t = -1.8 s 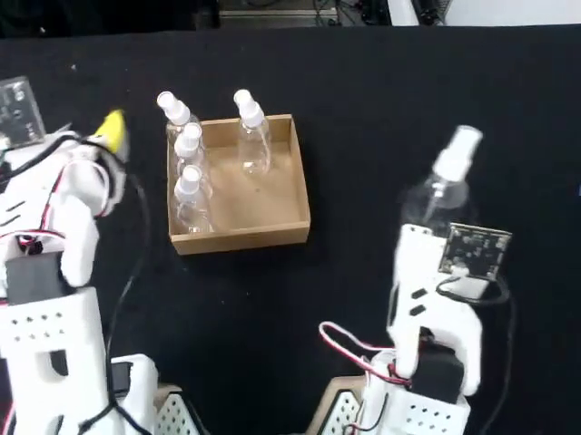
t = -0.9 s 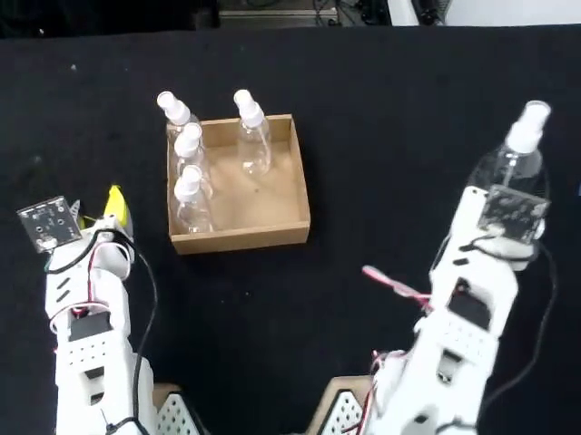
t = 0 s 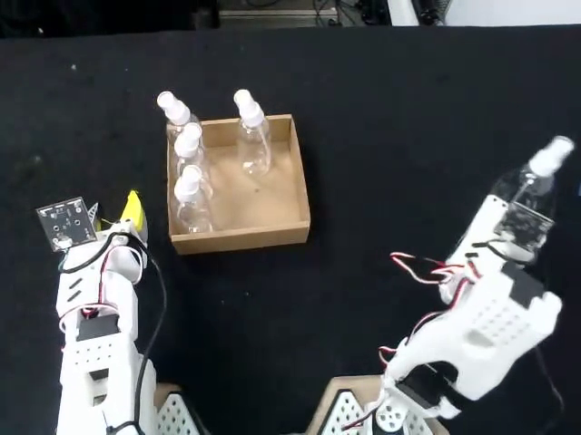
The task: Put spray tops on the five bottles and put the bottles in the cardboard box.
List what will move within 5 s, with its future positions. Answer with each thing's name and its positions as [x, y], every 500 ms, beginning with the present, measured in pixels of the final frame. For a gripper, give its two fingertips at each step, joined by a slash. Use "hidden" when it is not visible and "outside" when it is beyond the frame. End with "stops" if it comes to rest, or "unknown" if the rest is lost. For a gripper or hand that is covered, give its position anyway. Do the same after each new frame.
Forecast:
clear spray bottle: [530, 183] [532, 191] [533, 197] [535, 202] [539, 208] stops
right gripper: [516, 169]/[554, 188] [517, 177]/[555, 197] [518, 183]/[556, 204] [519, 186]/[559, 211] [520, 189]/[575, 227] [526, 186]/[579, 231] [522, 179]/[579, 221] [515, 177]/[579, 214] [513, 183]/[579, 221] [516, 189]/[579, 228] [519, 194]/[579, 234]

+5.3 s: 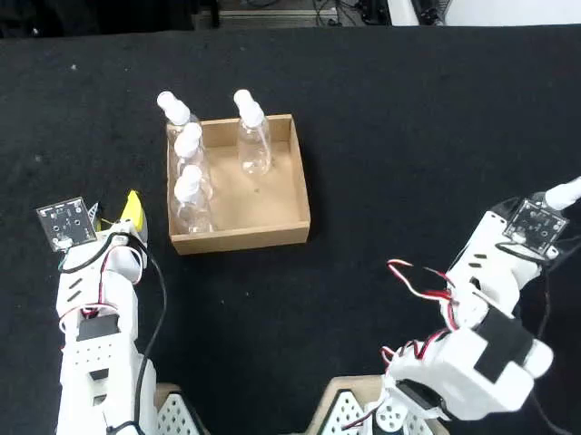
clear spray bottle: [540, 211] [539, 209] [538, 208] [537, 206] [534, 202] [533, 201] [537, 205] [545, 206] [534, 190] [434, 163] [293, 157]
right gripper: [520, 198]/[579, 237] [518, 191]/[578, 229] [517, 185]/[575, 221] [515, 179]/[572, 212] [515, 178]/[561, 207] [515, 178]/[559, 206] [515, 178]/[569, 210] [527, 180]/[577, 215] [522, 169]/[559, 201] [415, 147]/[461, 160] [268, 147]/[317, 134]

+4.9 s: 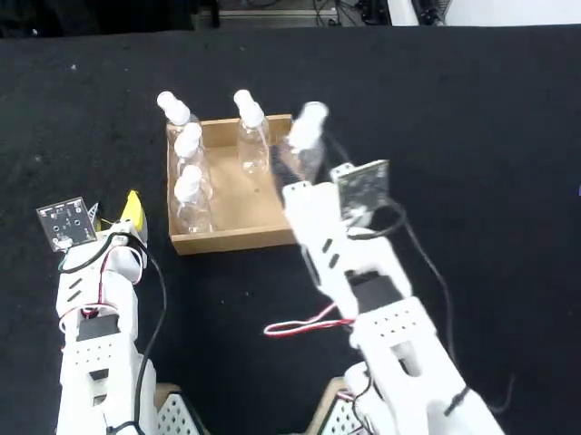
clear spray bottle: [299, 155] [272, 163] [266, 168] [265, 170] [263, 171] [261, 172] [260, 174] [262, 176] stops
right gripper: [274, 145]/[324, 132] [245, 154]/[287, 140] [241, 161]/[279, 147] [242, 166]/[277, 151] [239, 167]/[274, 152] [236, 169]/[272, 152] [235, 170]/[272, 153] [237, 173]/[275, 155] [239, 175]/[279, 157] [236, 152]/[284, 129] [269, 119]/[303, 101]

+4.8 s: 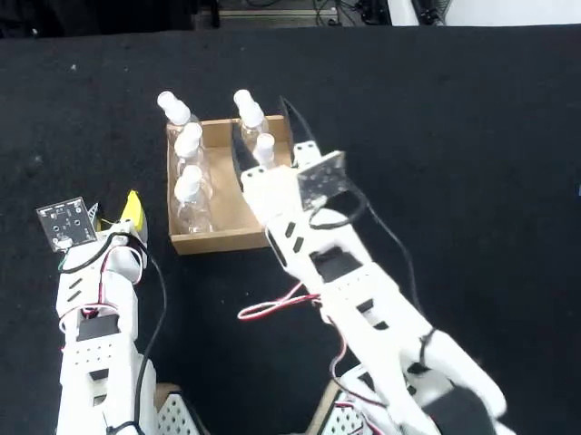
left gripper: [133, 190]/[98, 201] [123, 193]/[98, 201] [108, 203]/[101, 205] [110, 200]/[103, 202] [111, 205]/[104, 207] [123, 249]/[117, 251] [131, 295]/[124, 297] [131, 295]/[125, 297] [132, 295]/[125, 297] [133, 296]/[126, 297] [139, 297]/[132, 298]
right gripper: [232, 121]/[281, 96] [324, 114]/[338, 108] [372, 201]/[383, 201] [374, 235]/[384, 235] [376, 293]/[384, 293] stops

